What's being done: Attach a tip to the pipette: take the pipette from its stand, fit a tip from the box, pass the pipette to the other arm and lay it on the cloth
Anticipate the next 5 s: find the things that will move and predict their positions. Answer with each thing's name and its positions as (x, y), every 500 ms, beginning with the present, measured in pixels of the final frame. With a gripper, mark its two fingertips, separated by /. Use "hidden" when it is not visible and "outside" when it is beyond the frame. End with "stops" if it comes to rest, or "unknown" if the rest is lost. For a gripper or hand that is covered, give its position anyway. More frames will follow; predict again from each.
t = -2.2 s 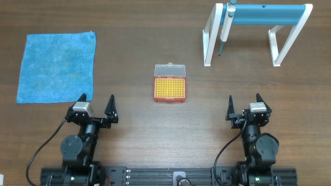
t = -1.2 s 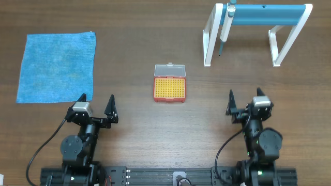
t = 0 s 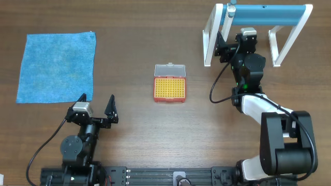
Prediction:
white and blue pipette: (227, 26) (226, 25) (230, 24) (234, 24) (219, 41) (177, 67) (168, 67) stops
robot's right gripper: (220, 31)/(241, 30) (221, 28)/(242, 28) (220, 23)/(241, 23) (227, 24)/(230, 24) (207, 32)/(210, 30) (163, 71)/(166, 69) (160, 65)/(162, 63) (159, 66)/(162, 64) (159, 66)/(162, 64) (159, 63)/(161, 61) (157, 68)/(159, 66)

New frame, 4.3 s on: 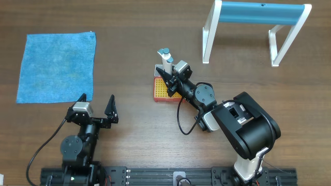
white and blue pipette: (168, 67) (168, 66) (169, 65) (170, 64) (166, 70) (163, 76) (106, 83) (61, 82) (54, 65) (55, 61) (58, 64)
yellow pipette tip: hidden hidden hidden (170, 110) (168, 117) (165, 125) (126, 127) (98, 128) hidden hidden hidden
robot's left gripper: (85, 92)/(111, 93) (85, 92)/(111, 93) (85, 92)/(111, 93) (122, 100)/(123, 102) (135, 75)/(134, 75) (174, 63)/(174, 66) (129, 56)/(130, 54) (26, 53)/(30, 51) (54, 41)/(58, 41) (57, 50)/(61, 50) (43, 47)/(67, 48)
robot's right gripper: (159, 66)/(162, 64) (154, 53)/(157, 50) (159, 69)/(161, 66) (158, 69)/(160, 68) (152, 79)/(154, 77) (149, 84)/(151, 83) (163, 88)/(171, 83) (181, 74)/(199, 74) (181, 73)/(199, 77) stops

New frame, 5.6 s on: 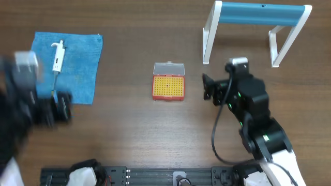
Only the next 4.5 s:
robot's left gripper: (33, 92)/(70, 91) (56, 140)/(91, 137) (56, 139)/(90, 137) (61, 83)/(96, 89) (84, 91)/(111, 94) stops
robot's right gripper: (205, 76)/(232, 72) (225, 109)/(254, 104) (227, 126)/(255, 121) (228, 126)/(255, 122) (227, 126)/(255, 122) (227, 126)/(255, 122) (248, 83)/(280, 86) (236, 95)/(263, 96) stops

